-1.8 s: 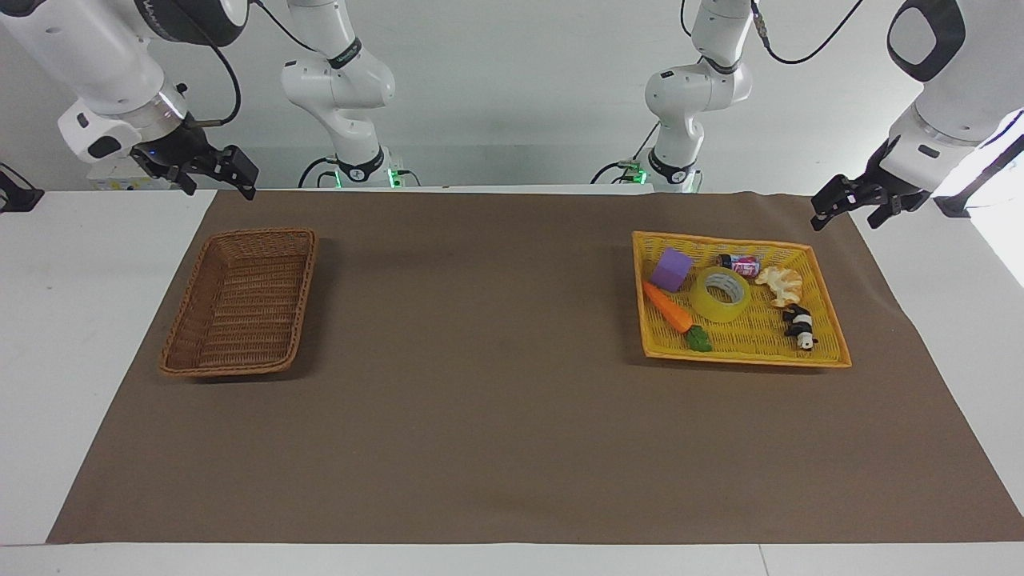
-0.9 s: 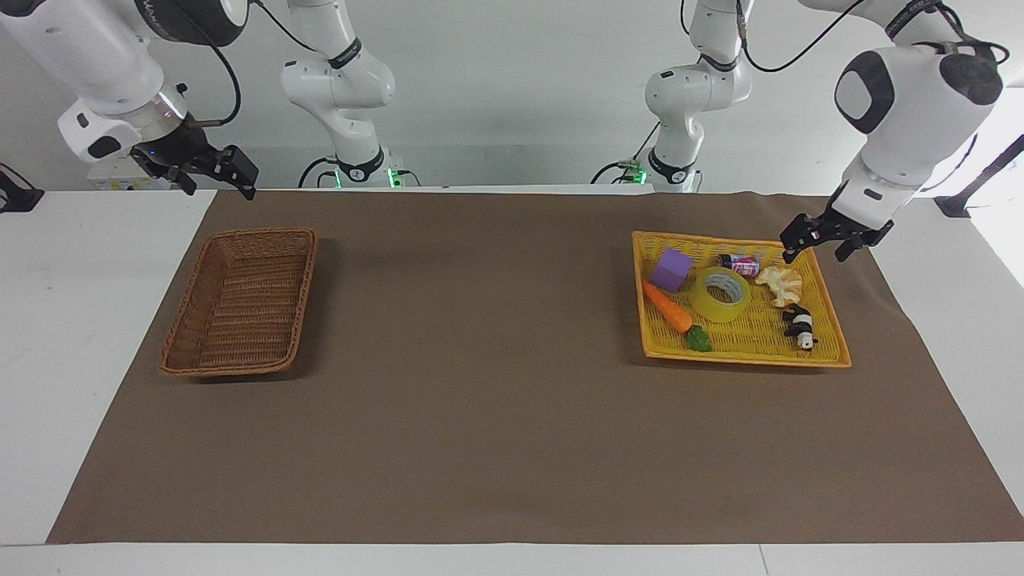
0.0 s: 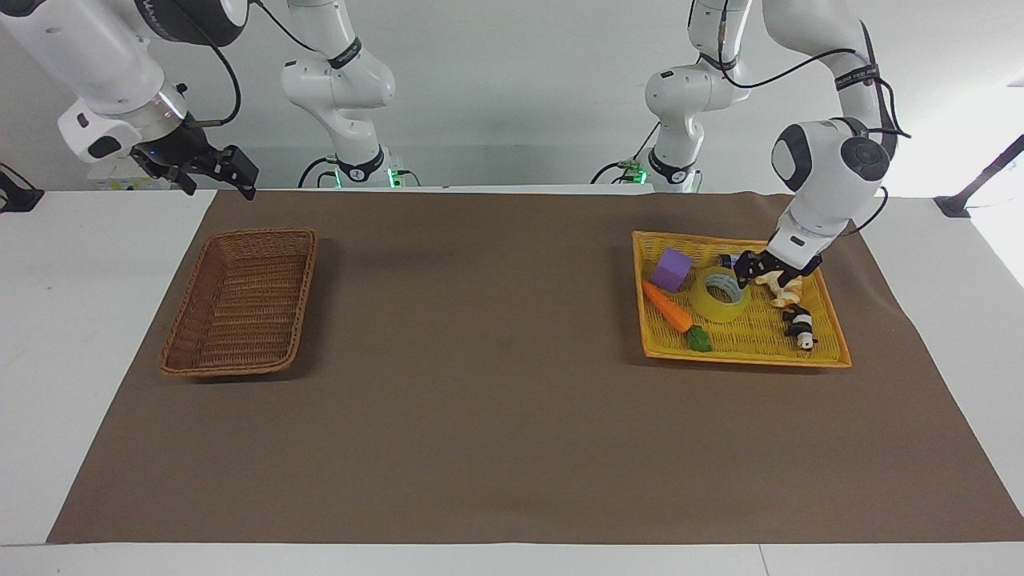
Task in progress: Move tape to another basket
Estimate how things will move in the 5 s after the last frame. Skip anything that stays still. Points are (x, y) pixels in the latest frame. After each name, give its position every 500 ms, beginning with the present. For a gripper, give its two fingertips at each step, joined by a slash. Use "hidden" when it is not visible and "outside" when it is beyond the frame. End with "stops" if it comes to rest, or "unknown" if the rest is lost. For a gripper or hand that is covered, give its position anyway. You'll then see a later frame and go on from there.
yellow tape roll: (720, 294) (720, 294) (720, 294) (720, 294) (717, 293) (697, 291) (603, 280) (574, 271) stops
robot's left gripper: (742, 286)/(780, 284) (736, 292)/(769, 291) (726, 296)/(758, 295) (721, 299)/(744, 299) (744, 301)/(754, 301) (697, 300)/(707, 300) (612, 290)/(622, 291) (586, 281)/(596, 282) stops
robot's right gripper: (194, 190)/(249, 195) (194, 190)/(249, 195) (194, 190)/(249, 195) (194, 190)/(249, 195) (194, 190)/(249, 195) (194, 190)/(249, 195) (194, 190)/(249, 195) (193, 188)/(247, 193) (158, 172)/(209, 181) (269, 219)/(307, 201) (415, 260)/(443, 229)

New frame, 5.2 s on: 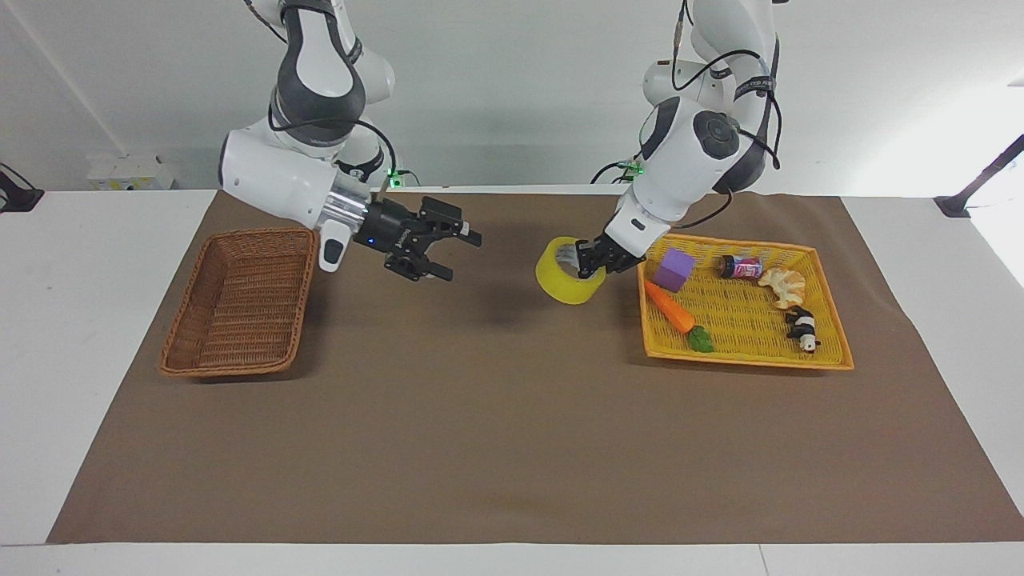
yellow tape roll: (570, 270) (568, 269) (571, 270) (571, 270) (571, 270) (571, 271) (559, 274) (483, 288) (326, 279) (244, 261) (253, 274)
robot's left gripper: (583, 280)/(592, 281) (581, 279)/(591, 280) (583, 280)/(593, 281) (583, 281)/(593, 281) (584, 281)/(593, 281) (584, 281)/(594, 281) (584, 272)/(617, 273) (704, 263)/(749, 257) (788, 253)/(832, 248) (803, 253)/(845, 246) (800, 253)/(843, 246)
robot's right gripper: (455, 275)/(482, 243) (517, 283)/(546, 252) (525, 283)/(553, 254) (540, 281)/(566, 256) (544, 279)/(568, 257) (550, 278)/(566, 264) (550, 278)/(565, 264) (470, 296)/(483, 281) (313, 287)/(320, 271) (221, 266)/(231, 251) (234, 278)/(245, 266)

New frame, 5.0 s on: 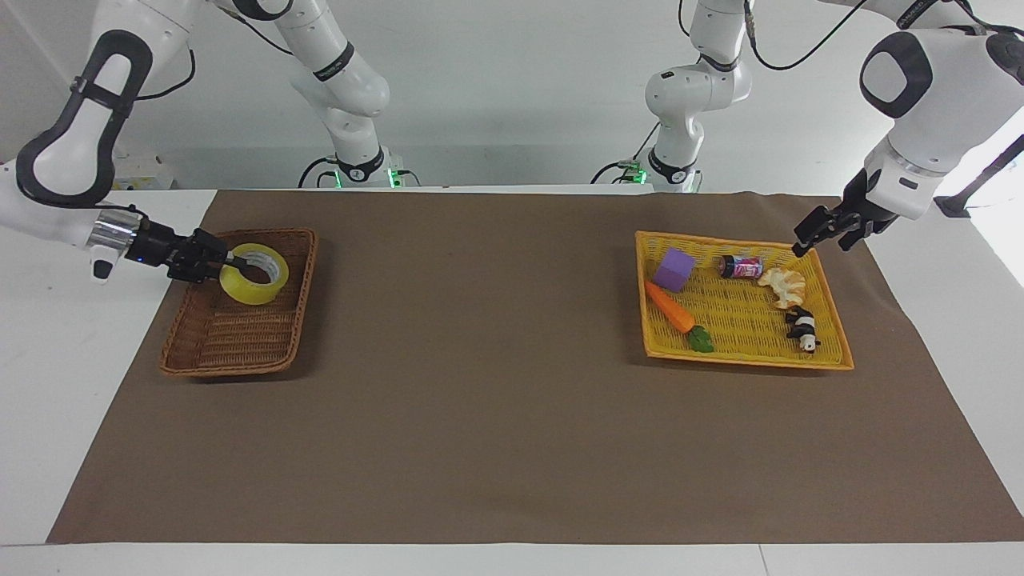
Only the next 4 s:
yellow tape roll: (253, 274) (263, 279) (265, 286) (264, 289) stops
robot's right gripper: (234, 278)/(245, 266) (247, 285)/(258, 273) (247, 290)/(261, 275) (232, 295)/(254, 272) (198, 285)/(234, 260) (168, 240)/(222, 227) (176, 200)/(232, 202) (188, 206)/(248, 206) (175, 202)/(234, 204)

